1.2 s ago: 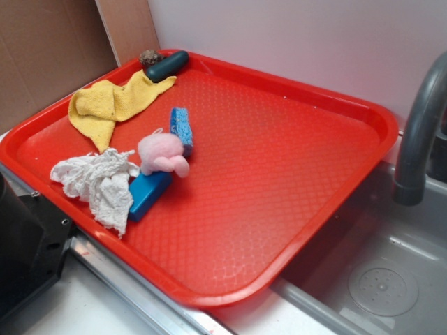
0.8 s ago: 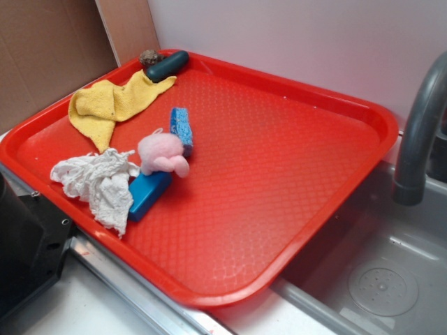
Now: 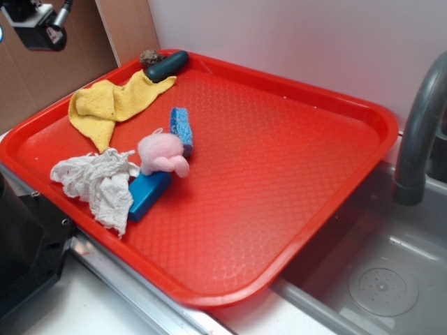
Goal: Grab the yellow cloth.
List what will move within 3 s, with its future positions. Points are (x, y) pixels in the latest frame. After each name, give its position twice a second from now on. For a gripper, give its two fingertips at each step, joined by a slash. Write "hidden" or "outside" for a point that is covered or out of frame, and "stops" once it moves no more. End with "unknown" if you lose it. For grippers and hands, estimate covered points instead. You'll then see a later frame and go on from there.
yellow cloth: (112, 105) (112, 105) (112, 105) (113, 106) (109, 104) (104, 79) (112, 27)
robot's right gripper: outside/(51, 46) (44, 69)/(93, 66) (79, 82)/(119, 82) (94, 104)/(127, 112) (100, 111)/(119, 114) (108, 71)/(122, 74) outside

